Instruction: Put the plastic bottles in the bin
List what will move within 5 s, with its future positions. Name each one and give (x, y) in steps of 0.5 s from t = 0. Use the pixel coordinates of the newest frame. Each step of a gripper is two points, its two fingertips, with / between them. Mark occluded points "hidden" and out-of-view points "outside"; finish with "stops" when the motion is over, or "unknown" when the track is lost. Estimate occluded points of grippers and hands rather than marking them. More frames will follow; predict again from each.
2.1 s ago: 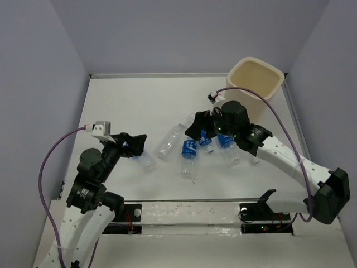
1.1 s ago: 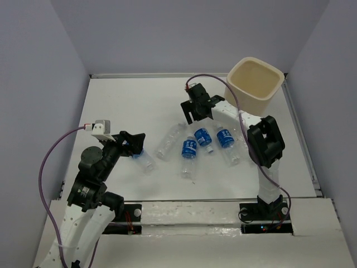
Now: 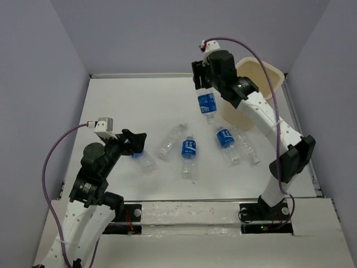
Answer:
blue-label plastic bottle: (205, 97) (266, 49) (246, 93) (244, 99) stops
clear unlabelled plastic bottle: (171, 142) (171, 142) (171, 142) (171, 142) (171, 140) (175, 133) (211, 83) (246, 71) (254, 82) (254, 96) (254, 99)
robot's left gripper: (129, 134)/(145, 133) (133, 134)/(149, 134) (148, 129)/(164, 131) (167, 125)/(184, 130) (170, 126)/(182, 131) (174, 117)/(184, 120) (217, 44)/(230, 47) (244, 50)/(255, 50) (238, 47)/(257, 49) (231, 60)/(251, 65) (155, 102)/(175, 100)
robot's right gripper: (196, 77)/(209, 73) (271, 21)/(288, 23) (254, 52)/(273, 54) (215, 97)/(229, 95) (203, 137)/(216, 135) (207, 142)/(220, 139) (215, 152)/(226, 150) (213, 158)/(223, 156) (214, 159)/(224, 156) (212, 158)/(223, 155) (194, 153)/(208, 150)

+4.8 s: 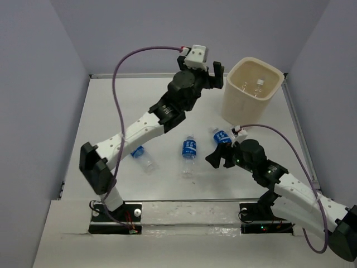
blue-label plastic bottle: (189, 157) (189, 157) (194, 158) (205, 112) (231, 85) (254, 77) (243, 90) stops
blue-label plastic bottle: (141, 155) (141, 155) (141, 154) (141, 152) (140, 152) (139, 153) (139, 153) (146, 131) (180, 95) (224, 63) (245, 70)
robot's left gripper: (199, 64)/(221, 68) (129, 140)/(146, 132) (126, 161)/(140, 149) (124, 155)/(136, 141) (125, 149)/(136, 136) (125, 146)/(137, 134) (126, 145)/(136, 136) (132, 128)/(140, 120) (177, 66)/(190, 61) (219, 41)/(233, 37) (236, 47)/(250, 46)
robot's right gripper: (204, 158)/(217, 155) (186, 144)/(201, 142) (183, 146)/(196, 146) (190, 115)/(201, 114) (268, 38)/(284, 43) (253, 52)/(272, 55) (235, 77)/(251, 78) (198, 147)/(209, 142) (202, 164)/(202, 164) (201, 176)/(201, 176) (199, 183)/(199, 183)

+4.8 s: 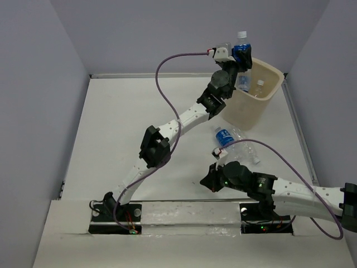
blue-label plastic bottle: (243, 63) (249, 84) (252, 91) (254, 90) (254, 90) (254, 90) (254, 90) (254, 90) (254, 90) (255, 91) (256, 93)
blue-label plastic bottle: (229, 145) (229, 145) (229, 145) (229, 145) (228, 145) (227, 148) (223, 151) (238, 104) (255, 59) (251, 66) (247, 77)
robot's left gripper: (234, 47)/(248, 45) (236, 47)/(255, 46) (234, 61)/(253, 63) (166, 78)/(183, 76) (172, 145)/(187, 147) (164, 143)/(179, 148) (162, 144)/(176, 150) (162, 145)/(177, 150) (164, 146)/(179, 151) (166, 149)/(181, 153) (185, 152)/(200, 153)
robot's right gripper: (200, 181)/(200, 181) (198, 184)/(198, 184) (202, 179)/(202, 179) (215, 149)/(219, 148) (215, 135)/(231, 132) (212, 138)/(227, 133) (210, 144)/(222, 140) (202, 109)/(216, 105) (263, 30)/(280, 36) (245, 51)/(259, 54) (243, 63)/(257, 69)

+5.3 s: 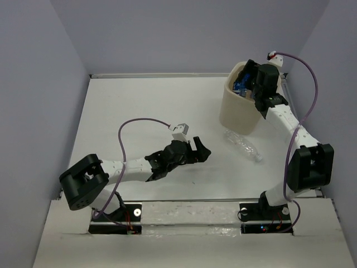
clear unlabelled plastic bottle: (243, 145) (242, 147) (242, 147) (241, 147) (241, 147) (241, 147) (237, 151) (241, 112) (245, 73) (263, 70) (265, 79)
robot's left gripper: (196, 152)/(210, 151) (210, 150)/(225, 147) (209, 150)/(225, 150) (183, 141)/(199, 144) (157, 138)/(173, 141) (154, 140)/(171, 143) (152, 141)/(169, 143) stops
robot's right gripper: (241, 73)/(257, 80) (251, 64)/(270, 71) (249, 121)/(263, 126) (227, 142)/(244, 144) (213, 147)/(231, 141) (223, 153)/(235, 139) (222, 151)/(230, 140) (196, 132)/(206, 121) (217, 64)/(236, 59) (257, 47)/(276, 49) (263, 58)/(279, 63)

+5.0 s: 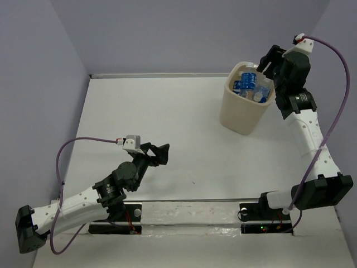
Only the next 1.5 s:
robot's right gripper: (264, 58)/(279, 64) (259, 71)/(271, 77) (255, 70)/(274, 77) (264, 79)/(278, 83)

